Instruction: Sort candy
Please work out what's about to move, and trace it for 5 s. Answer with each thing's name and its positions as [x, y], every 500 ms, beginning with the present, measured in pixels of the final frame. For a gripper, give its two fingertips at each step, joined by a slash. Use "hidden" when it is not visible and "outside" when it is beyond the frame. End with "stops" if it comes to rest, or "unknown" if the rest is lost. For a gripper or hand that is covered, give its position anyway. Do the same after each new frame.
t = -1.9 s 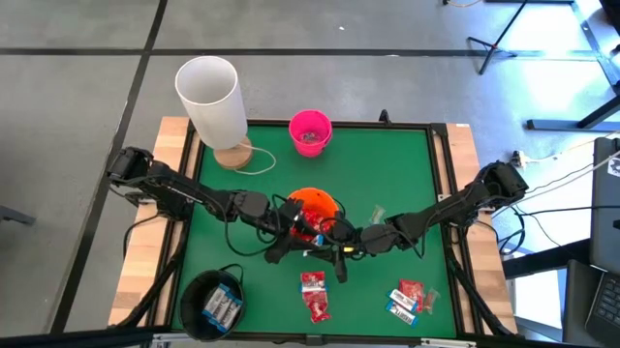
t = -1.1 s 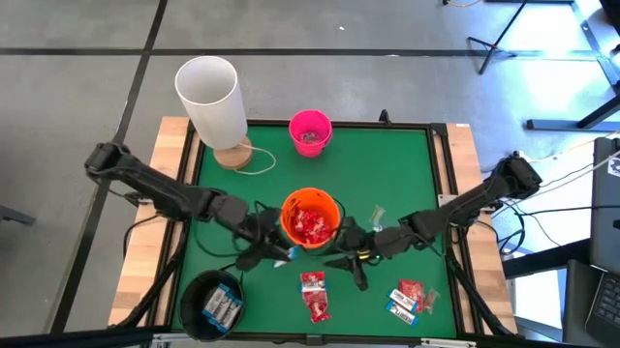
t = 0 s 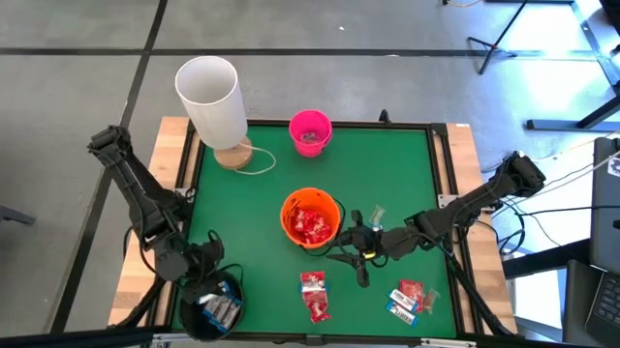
small red candy in clear wrapper: [406, 288] [406, 288] [406, 288] hidden hidden hidden hidden [406, 288] [406, 288] [406, 286] [397, 273]
robot's left gripper: [223, 287]/[222, 292] [225, 283]/[224, 294] [242, 265]/[238, 277] [264, 243]/[258, 258] [270, 234]/[264, 247] stops
robot's right gripper: [326, 256]/[326, 246] [326, 256]/[326, 246] [348, 240]/[350, 231] [379, 277]/[380, 269] [393, 297]/[395, 289] [411, 290]/[414, 282] [412, 290]/[415, 282] [413, 288]/[416, 281] [414, 285]/[415, 284] [415, 282]/[415, 282] [401, 271]/[401, 271]

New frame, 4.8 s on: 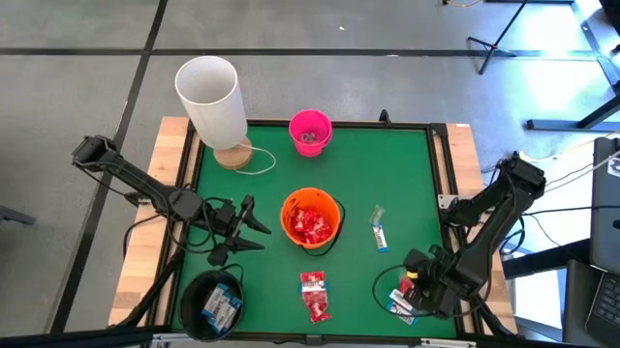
small red candy in clear wrapper: [406, 284] [383, 257] [364, 241] [364, 238] [367, 238] [368, 238] [358, 215] [342, 181] [328, 138] [316, 120] [308, 132]
robot's right gripper: [410, 277]/[410, 277] [382, 252]/[382, 252] [368, 217]/[368, 217] [368, 240]/[371, 234] [369, 244]/[371, 236] [373, 239]/[373, 239] [361, 232]/[361, 232] [344, 203]/[344, 203] [330, 134]/[330, 134] [317, 119]/[318, 118] [315, 126]/[320, 120]

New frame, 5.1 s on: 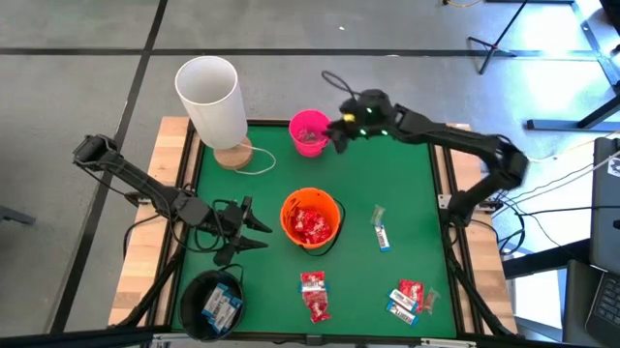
blue and white candy bar: [402, 313] [402, 313] [402, 313] hidden hidden hidden hidden [376, 293] [320, 262] [298, 218] [286, 227]
robot's left gripper: [271, 233]/[267, 246] [272, 231]/[268, 243] [272, 230]/[268, 243] [272, 230]/[268, 242] [272, 230]/[268, 242] [272, 230]/[268, 242] [272, 230]/[268, 242] [272, 230]/[268, 242] [271, 232]/[267, 244] [272, 223]/[270, 233] [269, 228]/[266, 240]
robot's right gripper: [321, 135]/[326, 129] [383, 238]/[385, 227] [402, 299]/[405, 287] [399, 320]/[402, 308] [399, 324]/[403, 311] [404, 314]/[408, 304] [403, 307]/[405, 303] [372, 296]/[374, 291] [314, 264]/[315, 258] [294, 223]/[297, 217] [279, 231]/[281, 225]

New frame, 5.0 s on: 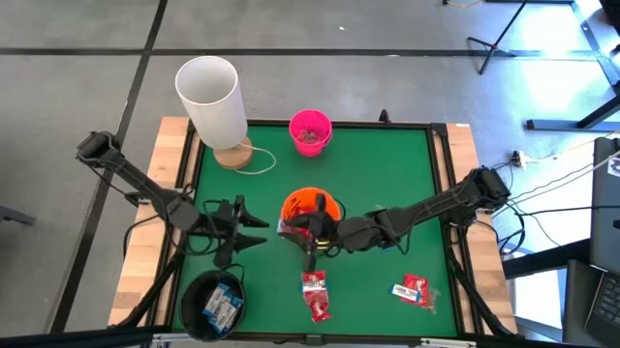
blue and white candy bar: [286, 227] [273, 235] [270, 238] [270, 238] [269, 238] [267, 242] [254, 257] [228, 280] [207, 304] [213, 304] [213, 301]
robot's left gripper: [269, 228]/[266, 240] [268, 235]/[264, 254] [271, 231]/[267, 251] [278, 233]/[274, 253] [276, 243]/[274, 252] [274, 251]/[273, 252] [265, 257]/[265, 257] [229, 272]/[229, 272] [201, 295]/[201, 295] [206, 293]/[204, 299] [210, 268]/[209, 275]
robot's right gripper: [279, 231]/[281, 225] [266, 241]/[267, 234] [266, 243]/[267, 237] [266, 244]/[267, 237] [266, 245]/[267, 238] [266, 249]/[267, 234] [267, 252]/[269, 232] [278, 251]/[280, 229] stops

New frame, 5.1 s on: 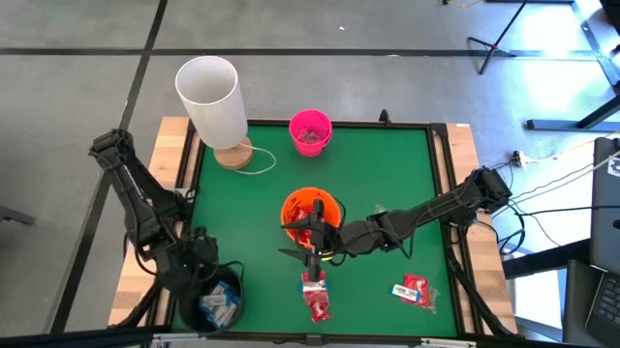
blue and white candy bar: [216, 294] [215, 292] [216, 288] [216, 288] [216, 288] [218, 280] [220, 271] [219, 271] hidden [219, 271] [219, 271]
blue and white candy bar: [213, 301] [212, 298] [214, 294] [214, 294] [214, 294] [216, 286] [217, 276] [216, 276] hidden [216, 276] [216, 276]
black bucket: [211, 301] [210, 298] [211, 297] [211, 297] [211, 297] [213, 286] [215, 276] stops
robot's left gripper: [211, 267]/[210, 274] [214, 264]/[213, 271] [214, 267]/[213, 274] [215, 254]/[215, 262] [218, 251]/[216, 266] [217, 239]/[217, 252] [208, 234]/[208, 248] [243, 252]/[239, 268] [266, 255]/[260, 271] [273, 232]/[268, 248] [277, 222]/[273, 238]
robot's right gripper: [279, 249]/[282, 227] [280, 249]/[282, 227] [280, 249]/[282, 228] [280, 249]/[282, 228] [280, 249]/[282, 228] [280, 249]/[283, 228] [280, 250]/[282, 229] [315, 257]/[317, 236] [377, 236]/[389, 223] [376, 221]/[387, 213] [377, 217]/[383, 213]

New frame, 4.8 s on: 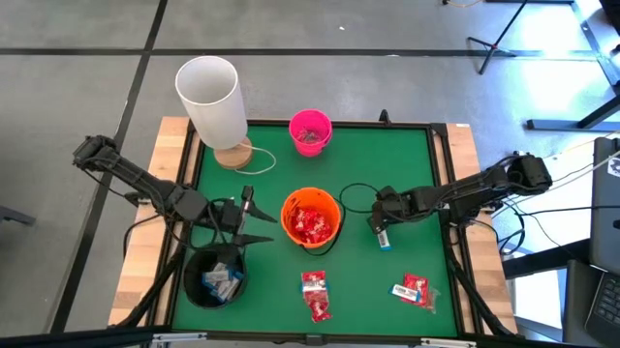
small green candy in clear wrapper: hidden hidden hidden [343, 164] [326, 134] [316, 119] [313, 125] [311, 134] stops
robot's right gripper: [376, 219]/[387, 212] [378, 213]/[378, 213] [352, 189]/[352, 189] [341, 171]/[341, 171] [329, 134]/[329, 134] [315, 124]/[315, 124] [311, 128]/[316, 124] [338, 165]/[344, 154] [378, 247]/[384, 233] [400, 292]/[405, 279] [404, 305]/[410, 289]

